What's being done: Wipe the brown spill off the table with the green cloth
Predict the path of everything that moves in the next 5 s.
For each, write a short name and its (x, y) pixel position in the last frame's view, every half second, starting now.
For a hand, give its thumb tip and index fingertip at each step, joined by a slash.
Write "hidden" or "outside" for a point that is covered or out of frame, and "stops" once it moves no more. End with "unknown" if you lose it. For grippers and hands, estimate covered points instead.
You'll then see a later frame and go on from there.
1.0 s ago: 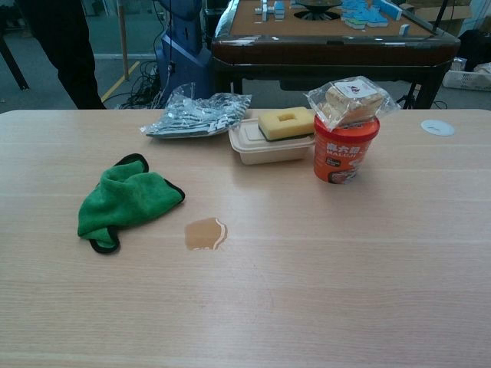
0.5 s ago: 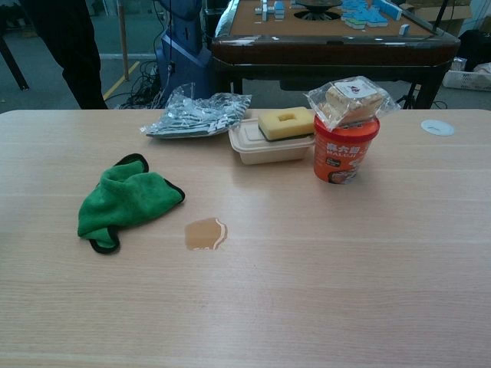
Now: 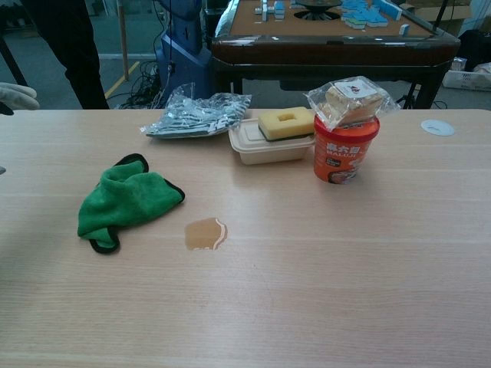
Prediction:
green cloth with black trim: (126, 202) (126, 202) (126, 202) (126, 203) (128, 209) (153, 226) (184, 243) (173, 227) (170, 226) (198, 256) (196, 255)
five-fingered robot hand: (5, 170)/(38, 106) (77, 180)/(103, 120) (109, 192)/(130, 139) (122, 203)/(139, 159) (136, 210)/(141, 176) (166, 227)/(168, 197) (199, 244)/(202, 213) (184, 223)/(184, 195) (180, 227)/(181, 198) (211, 264)/(218, 230) (208, 258)/(213, 225)

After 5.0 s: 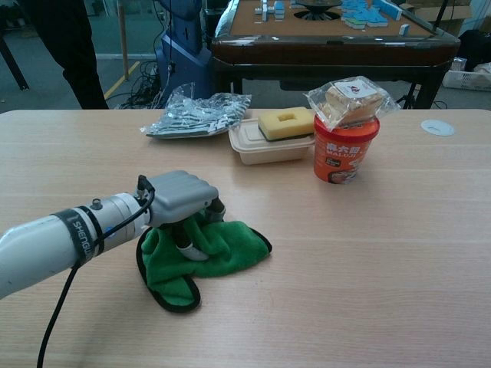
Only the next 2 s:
green cloth with black trim: (196, 255) (160, 208) (134, 179) (133, 185) (133, 185)
five-fingered robot hand: (208, 258)/(213, 225) (171, 205)/(168, 179) (137, 168)/(134, 148) (110, 153)/(123, 91) (18, 150)/(24, 75)

